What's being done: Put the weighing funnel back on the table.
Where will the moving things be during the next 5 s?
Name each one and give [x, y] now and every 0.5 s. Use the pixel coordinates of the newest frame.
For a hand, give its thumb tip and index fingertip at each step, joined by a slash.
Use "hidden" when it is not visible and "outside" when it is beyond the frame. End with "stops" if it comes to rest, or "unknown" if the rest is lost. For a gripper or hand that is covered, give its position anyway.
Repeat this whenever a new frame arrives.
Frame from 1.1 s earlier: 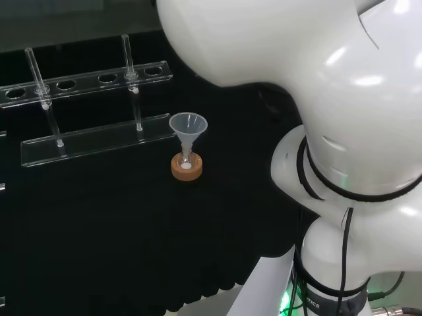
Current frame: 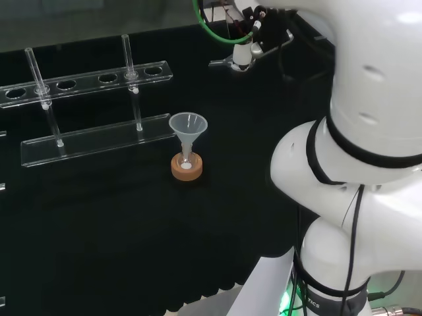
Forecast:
glass weighing funnel: [235, 63] [222, 42] [228, 27] [239, 68] [235, 81] [231, 94] [224, 101] [219, 107] [216, 109] [214, 111] [211, 112]
white robot hand: [242, 63]/[245, 66] [230, 42]/[232, 46] [236, 28]/[238, 33] [245, 67]/[248, 71] [241, 80]/[243, 84] [237, 92]/[239, 96] [230, 99]/[232, 103] [224, 105]/[226, 109] [221, 108]/[223, 111] [219, 110]/[221, 113] [216, 111]/[218, 114]

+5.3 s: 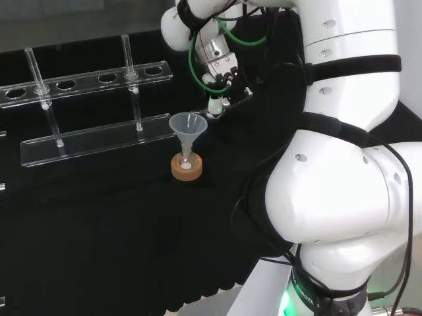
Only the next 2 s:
robot's hand: [218, 112] [216, 113] [214, 118] [213, 118] [208, 105]

